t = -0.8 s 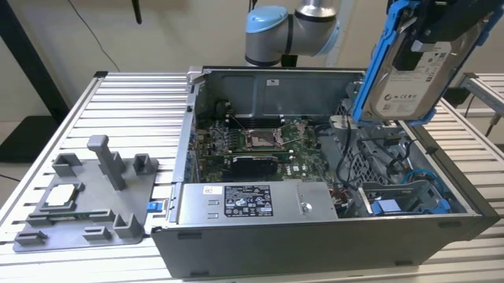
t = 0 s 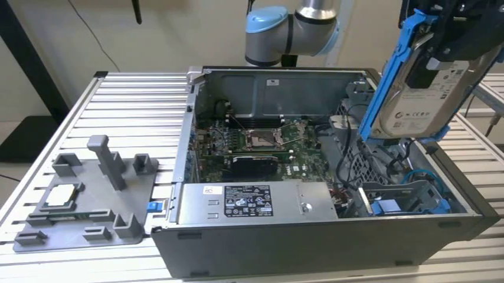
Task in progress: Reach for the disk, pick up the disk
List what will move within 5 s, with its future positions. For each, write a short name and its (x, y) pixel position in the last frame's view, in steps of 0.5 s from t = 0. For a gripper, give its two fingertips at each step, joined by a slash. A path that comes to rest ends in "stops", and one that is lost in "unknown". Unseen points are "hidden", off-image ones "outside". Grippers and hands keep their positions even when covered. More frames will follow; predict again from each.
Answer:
hard disk in blue caddy: (428, 76) (432, 87) (436, 98) (440, 110) (443, 118) (444, 125) (444, 130) (444, 133) stops
gripper: (415, 84)/(415, 84) (425, 99)/(425, 99) (429, 110)/(429, 110) (427, 117)/(427, 117) (430, 124)/(430, 124) (435, 130)/(435, 130) (437, 135)/(437, 135) (435, 138)/(435, 138) stops

